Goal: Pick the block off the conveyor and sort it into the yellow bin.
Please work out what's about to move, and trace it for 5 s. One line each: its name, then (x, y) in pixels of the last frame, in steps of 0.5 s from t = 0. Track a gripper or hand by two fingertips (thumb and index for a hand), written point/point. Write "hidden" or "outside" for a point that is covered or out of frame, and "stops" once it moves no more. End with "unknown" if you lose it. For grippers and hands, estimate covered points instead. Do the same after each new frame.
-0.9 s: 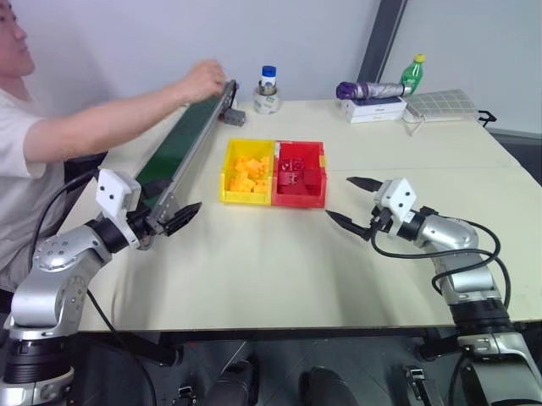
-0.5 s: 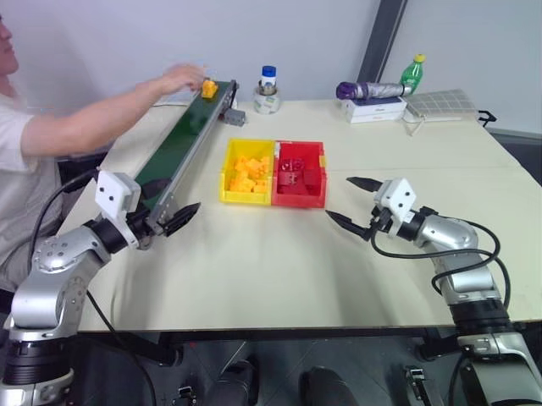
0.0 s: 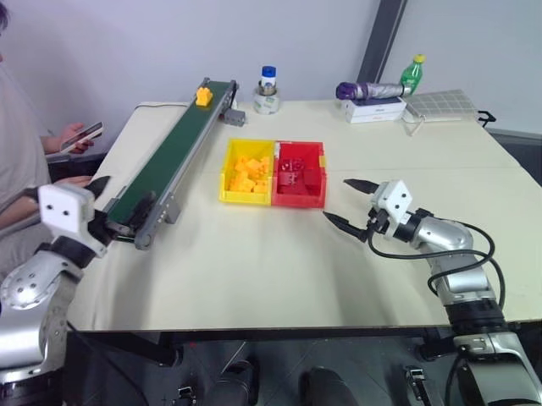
yellow toy block: (203, 96) (197, 106) (191, 116) (184, 125) (176, 136) (169, 149) (156, 163) (147, 177) (207, 144) (234, 149) (247, 166)
left gripper: (110, 176)/(153, 192) (87, 197)/(133, 210) (78, 207)/(124, 215) (82, 207)/(127, 216) (84, 202)/(129, 209) (91, 190)/(134, 199) (120, 173)/(154, 183) (131, 174)/(156, 180) (195, 140)/(218, 142) (205, 138)/(231, 146) (199, 147)/(228, 162)
right gripper: (343, 180)/(323, 211) (341, 180)/(321, 211) (340, 180)/(320, 211) (340, 180)/(320, 211) (326, 195)/(312, 229) (327, 195)/(312, 229) (327, 193)/(311, 226) (328, 192)/(311, 224) (330, 189)/(312, 222) (334, 188)/(315, 221) (338, 188)/(319, 220)
hand on the left: (84, 124)/(92, 143) (83, 129)/(87, 148) (77, 133)/(86, 150) (84, 137)/(86, 152) (82, 132)/(87, 151) (83, 131)/(87, 151) (81, 132)/(84, 151) (80, 132)/(84, 152) (89, 134)/(92, 150) (85, 135)/(88, 151) (77, 136)/(80, 154)
hand on the right: (91, 178)/(91, 185) (85, 187)/(83, 197) (84, 188)/(82, 199) (86, 186)/(83, 198) (86, 188)/(82, 199) outside outside outside (89, 194)/(85, 205) outside outside

